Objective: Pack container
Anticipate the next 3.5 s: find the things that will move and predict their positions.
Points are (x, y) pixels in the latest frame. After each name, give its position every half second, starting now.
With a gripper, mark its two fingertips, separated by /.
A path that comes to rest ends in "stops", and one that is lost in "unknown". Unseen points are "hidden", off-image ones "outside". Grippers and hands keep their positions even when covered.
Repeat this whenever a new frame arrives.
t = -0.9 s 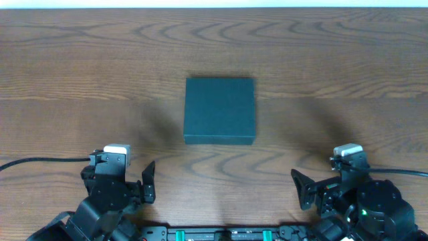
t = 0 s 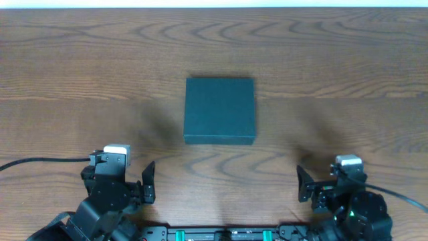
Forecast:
robot's left gripper: (113, 160)/(152, 164) (113, 161)/(152, 164) (113, 161)/(152, 164) (107, 169)/(146, 172) (117, 178)/(151, 182) (123, 181)/(155, 188) stops
robot's right gripper: (300, 168)/(337, 164) (297, 179)/(331, 176) stops

